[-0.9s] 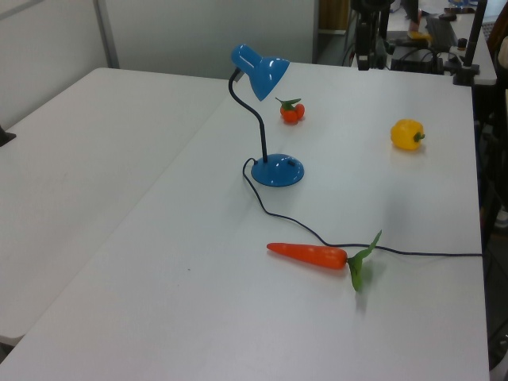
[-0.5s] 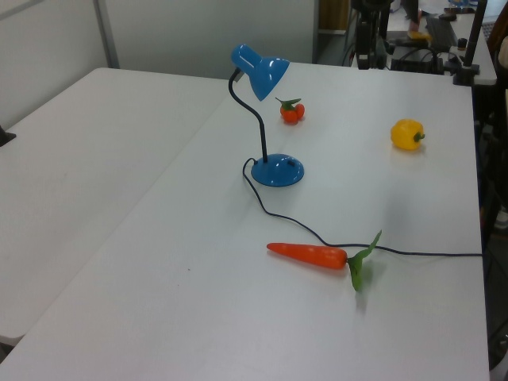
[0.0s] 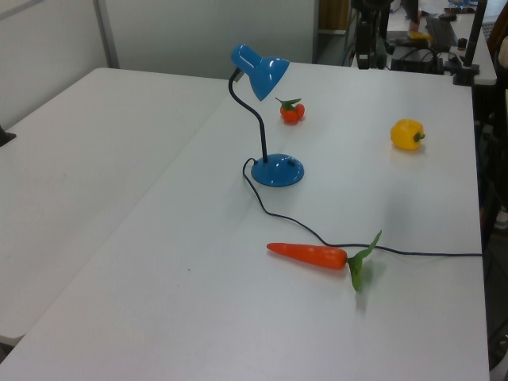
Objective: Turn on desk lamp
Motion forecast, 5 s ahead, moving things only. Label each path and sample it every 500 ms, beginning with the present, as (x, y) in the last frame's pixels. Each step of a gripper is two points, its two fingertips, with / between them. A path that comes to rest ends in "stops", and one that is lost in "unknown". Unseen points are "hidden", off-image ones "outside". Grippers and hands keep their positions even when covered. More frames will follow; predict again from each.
gripper: (370, 51)/(364, 68) (370, 51)/(364, 68) (369, 54)/(364, 69) (367, 64)/(366, 67) (367, 68)/(367, 69) (360, 92)/(360, 92) (346, 124)/(346, 124) (331, 146)/(331, 147) (312, 156)/(312, 156) (303, 155)/(303, 156) (298, 154)/(298, 154)

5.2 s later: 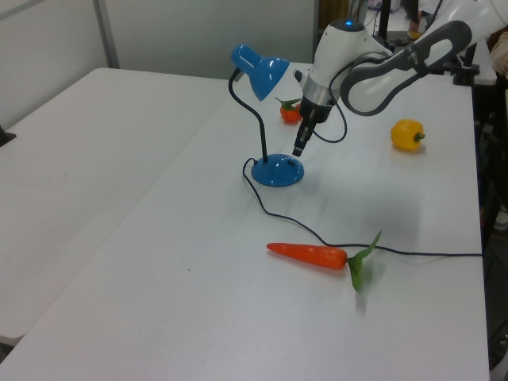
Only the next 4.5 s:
gripper: (296, 154)/(296, 155) (291, 157)/(291, 158) (287, 159)/(287, 159) (287, 159)/(287, 159) (286, 159)/(285, 159) (285, 159)/(285, 159) (308, 148)/(308, 148) (353, 106)/(353, 106) (366, 65)/(364, 68) (372, 53)/(364, 68)

